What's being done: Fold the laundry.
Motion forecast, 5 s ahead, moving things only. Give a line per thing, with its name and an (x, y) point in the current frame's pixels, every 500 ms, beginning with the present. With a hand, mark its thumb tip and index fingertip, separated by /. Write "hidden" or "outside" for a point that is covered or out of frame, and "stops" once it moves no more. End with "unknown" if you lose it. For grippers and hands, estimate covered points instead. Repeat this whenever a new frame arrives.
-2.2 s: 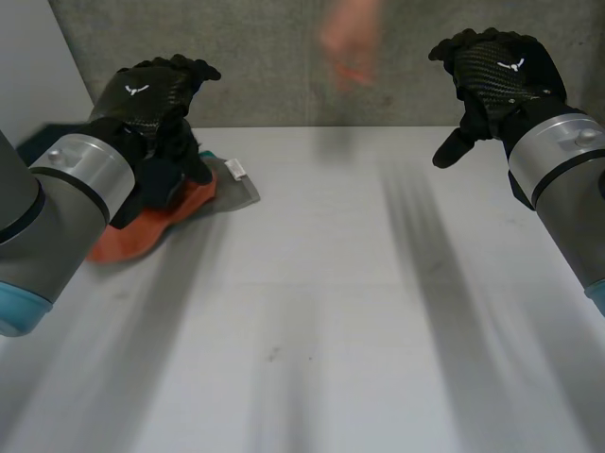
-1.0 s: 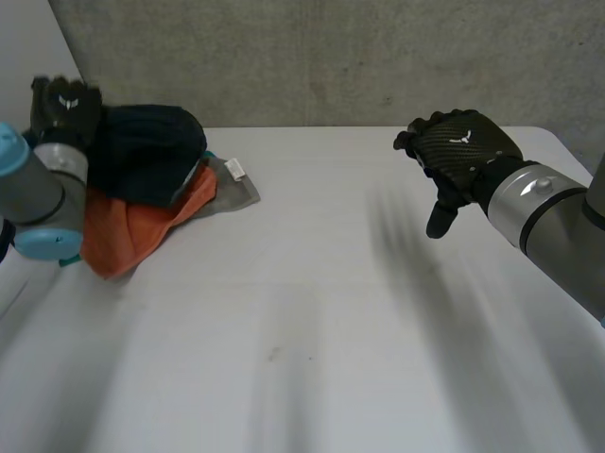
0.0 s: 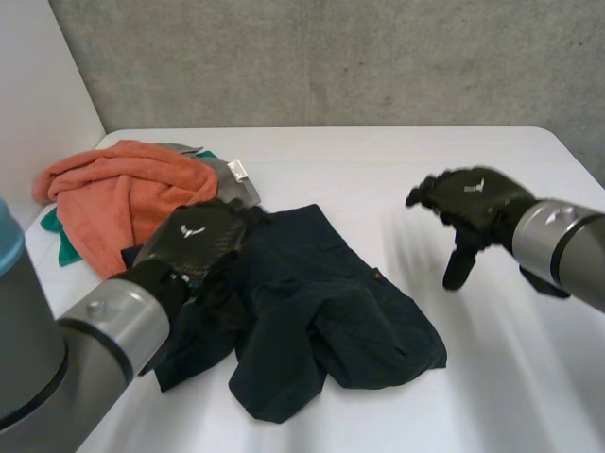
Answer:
dark navy shorts: (282, 307) (280, 306) (279, 291) (297, 254) (314, 87) (307, 172) (306, 222) (308, 238) (310, 239) (318, 249) (323, 255)
left robot hand: (240, 323)/(267, 217) (238, 376)/(265, 304) (251, 308)/(267, 265) (240, 213)/(253, 185) outside (259, 210)/(270, 181) (239, 270)/(253, 235) (220, 337)/(236, 292) (221, 333)/(238, 290) (217, 348)/(238, 292) (220, 355)/(241, 299)
right robot hand: (451, 284)/(409, 202) (429, 384)/(386, 300) (434, 324)/(410, 272) (451, 222)/(434, 196) outside (420, 221)/(405, 189) (426, 250)/(407, 217) (433, 281)/(410, 246) (437, 286)/(412, 249) (447, 289)/(419, 251) (451, 293)/(422, 255)

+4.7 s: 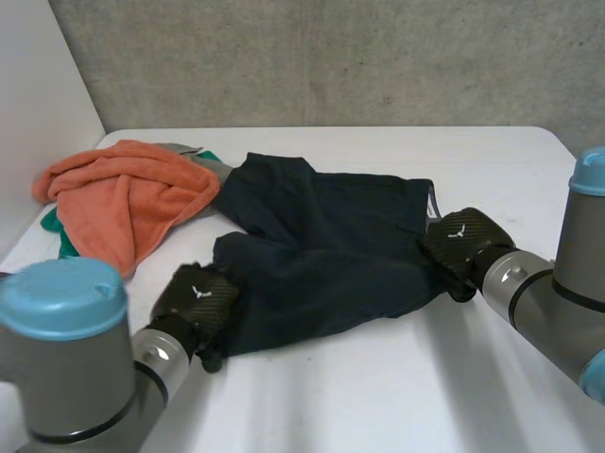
dark navy shorts: (323, 255) (323, 256) (323, 259) (322, 309) (323, 327) (320, 327) (316, 324) (314, 323) (320, 319) (342, 319) (339, 280)
left robot hand: (214, 364)/(236, 297) (225, 349)/(244, 300) (192, 353)/(225, 294) (196, 411)/(229, 344) (202, 330)/(232, 275) (199, 334)/(229, 271) (195, 370)/(224, 292) (199, 449)/(227, 376) (196, 438)/(227, 377) (200, 316)/(225, 266) (230, 219)/(245, 186)
right robot hand: (452, 291)/(423, 253) (451, 294)/(422, 256) (460, 313)/(429, 277) (486, 371)/(451, 331) (484, 384)/(447, 344) (476, 374)/(439, 335) (468, 362)/(433, 325) (465, 355)/(431, 319) (480, 377)/(446, 338) (488, 315)/(456, 285) (417, 236)/(397, 206)

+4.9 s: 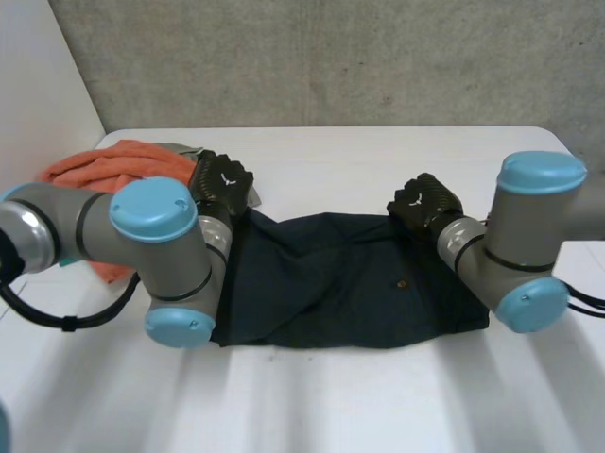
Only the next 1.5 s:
left robot hand: (234, 215)/(249, 189) (210, 232)/(231, 175) (207, 277)/(224, 226) (204, 323)/(217, 277)
right robot hand: (410, 234)/(391, 210) (446, 242)/(418, 191) (452, 292)/(424, 229) (458, 342)/(431, 268)

